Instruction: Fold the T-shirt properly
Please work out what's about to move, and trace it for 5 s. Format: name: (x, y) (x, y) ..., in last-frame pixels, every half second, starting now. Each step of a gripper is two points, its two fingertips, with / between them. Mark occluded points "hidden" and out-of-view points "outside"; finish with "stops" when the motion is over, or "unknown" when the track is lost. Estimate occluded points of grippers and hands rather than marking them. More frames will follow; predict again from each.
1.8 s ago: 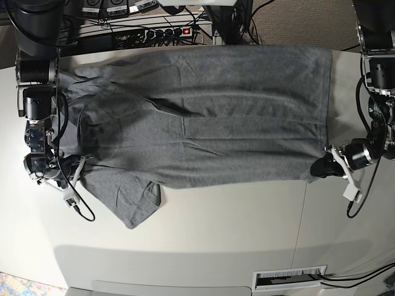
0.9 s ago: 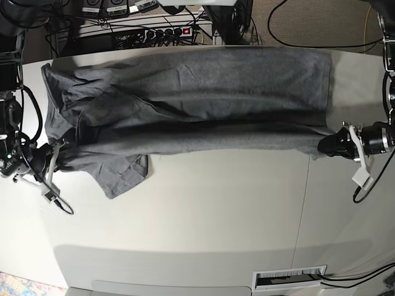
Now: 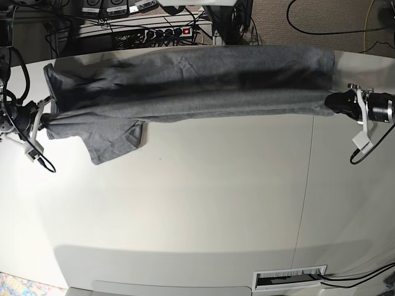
robot's left gripper: (328, 107)/(327, 106) (326, 90)/(325, 90) (337, 94)/(329, 87) (324, 109)/(315, 98) (317, 100)/(309, 88) (312, 97)/(303, 86) stops
robot's right gripper: (39, 119)/(39, 120) (41, 108)/(40, 109) (39, 110)/(38, 110) (24, 134)/(19, 137) (55, 152)/(49, 153) (85, 145)/(79, 148) (84, 141)/(83, 141) (95, 146)/(95, 146) (79, 144)/(73, 148) (89, 142)/(77, 148) (89, 137)/(88, 137)

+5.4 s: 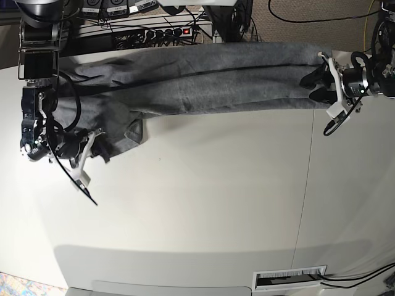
grey T-shirt: (184, 88) (185, 87) (186, 86) (186, 85) (186, 85) (186, 85) (186, 85) (186, 85) (185, 85) (183, 86) (167, 86)
robot's left gripper: (310, 98)/(301, 87) (310, 98)/(301, 87) (301, 97)/(291, 86) (297, 96)/(287, 86) (296, 96)/(287, 85) (331, 110)/(319, 102) (343, 94)/(332, 91) (334, 87)/(326, 85) (317, 82)/(312, 81) (306, 85)/(304, 84) (273, 103)/(272, 102)
robot's right gripper: (97, 145)/(96, 146) (98, 121)/(98, 122) (58, 95)/(57, 96) (46, 94)/(38, 98) (71, 97)/(66, 100) (105, 103)/(103, 104) (102, 105)/(101, 106) (103, 105)/(101, 106) (103, 105)/(101, 106) (103, 105)/(101, 106) (116, 104)/(115, 105)

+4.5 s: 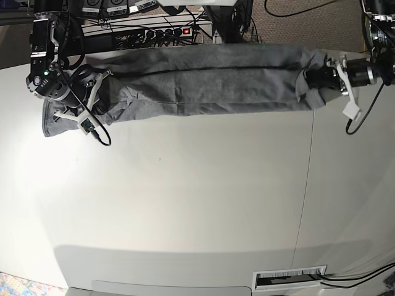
grey T-shirt: (183, 86) (167, 86) (152, 86) (145, 86) (144, 85) (144, 85) (144, 85) (145, 89) stops
robot's left gripper: (306, 85)/(304, 84) (273, 103)/(272, 102) (207, 78)/(206, 77) (185, 81)/(183, 79) (190, 81)/(185, 73) (190, 75)/(189, 75) (171, 88)/(170, 87) (192, 119)/(192, 118) (199, 131)/(198, 131) (235, 121)/(235, 121) (229, 100)/(229, 99)
robot's right gripper: (103, 105)/(101, 106) (116, 104)/(115, 105) (116, 106)/(115, 107) (116, 106)/(114, 107) (116, 106)/(115, 107) (115, 106)/(114, 107) (117, 105)/(116, 106) (118, 105)/(117, 106) (117, 105)/(116, 106) (111, 105)/(110, 106) (76, 116)/(74, 116)

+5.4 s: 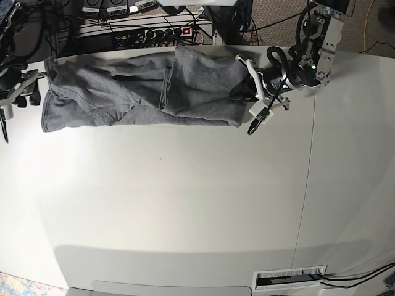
grey T-shirt: (146, 91) (146, 91) (148, 91) (151, 91) (154, 90) (137, 100) (133, 109) (148, 112) (163, 116) (181, 122) (185, 125)
robot's left gripper: (234, 101)/(233, 100) (233, 101)/(233, 100) (233, 101)/(233, 100) (233, 101)/(233, 100) (232, 100)/(232, 99) (229, 102)/(228, 101) (202, 104)/(201, 104) (203, 102)/(203, 101) (203, 102)/(202, 102) (203, 108)/(203, 108) (204, 108)/(203, 108)
robot's right gripper: (40, 96)/(28, 98) (38, 96)/(30, 95) (62, 94)/(53, 95) (70, 92)/(61, 92) (84, 95)/(83, 95) (44, 121)/(43, 121) (46, 121)/(45, 121) (106, 137)/(106, 138) (146, 138)/(145, 138) (192, 125)/(191, 126) (199, 124)/(198, 125)

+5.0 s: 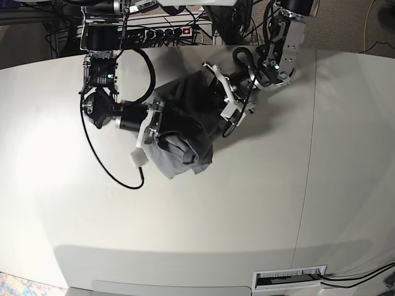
grey T-shirt: (185, 125) (187, 127) (182, 128) (188, 127) (192, 125) (193, 123) (194, 124) (194, 124) (195, 123) (199, 124) (200, 133)
robot's left gripper: (204, 108)/(203, 108) (206, 112)/(206, 111) (212, 112)/(212, 112) (222, 110)/(221, 109) (219, 109)/(218, 109) (235, 116)/(234, 116) (228, 105)/(227, 105) (215, 88)/(214, 87) (215, 81)/(215, 81) (225, 83)/(225, 82) (238, 102)/(238, 101)
robot's right gripper: (199, 124)/(198, 125) (200, 127)/(199, 128) (197, 117)/(196, 118) (201, 130)/(199, 132) (224, 112)/(218, 120) (214, 151)/(208, 159) (177, 136)/(174, 141) (185, 103)/(184, 105) (197, 66)/(196, 68) (231, 90)/(230, 92) (211, 131)/(210, 133)

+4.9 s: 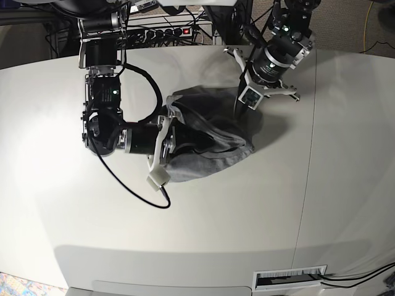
robot's left gripper: (242, 102)/(242, 102) (243, 100)/(243, 99) (247, 98)/(246, 98) (246, 98)/(245, 98) (245, 98)/(245, 98) (243, 97)/(242, 97) (242, 97)/(241, 97) (242, 97)/(241, 97) (241, 91)/(241, 90) stops
robot's right gripper: (210, 135)/(208, 137) (243, 83)/(243, 85) (226, 92)/(225, 96) (221, 74)/(219, 80) (204, 83)/(201, 90) (190, 80)/(186, 87) (195, 88)/(194, 89) (213, 71)/(213, 71) (207, 69)/(200, 81) (190, 88)/(181, 99) (201, 91)/(192, 103)

